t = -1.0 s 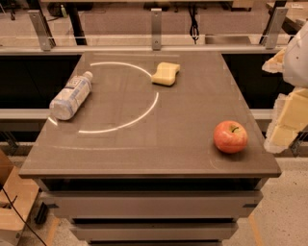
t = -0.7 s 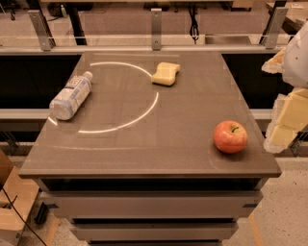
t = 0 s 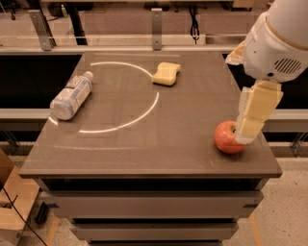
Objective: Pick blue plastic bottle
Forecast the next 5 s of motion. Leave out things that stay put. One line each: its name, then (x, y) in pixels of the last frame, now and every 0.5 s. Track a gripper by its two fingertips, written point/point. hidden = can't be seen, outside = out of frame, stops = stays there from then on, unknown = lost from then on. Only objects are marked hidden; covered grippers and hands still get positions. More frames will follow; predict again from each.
robot gripper: (243, 141)/(227, 61) (208, 129)/(183, 52) (199, 125)/(171, 47) (187, 117)/(160, 43) (168, 111)/(138, 43) (146, 105)/(112, 45) (124, 99)/(86, 47) (117, 101)/(78, 52) (111, 103)/(70, 58) (100, 106)/(57, 66) (91, 109)/(48, 73)

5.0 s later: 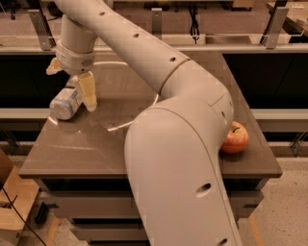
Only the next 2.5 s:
blue plastic bottle: (71, 97) (72, 97) (75, 98) (82, 95) (88, 88) (106, 65)
robot gripper: (91, 109)/(48, 73) (88, 109)/(54, 80) (84, 106)/(65, 90) (90, 103)/(71, 87) (95, 97)/(79, 80) (113, 75)/(97, 55)

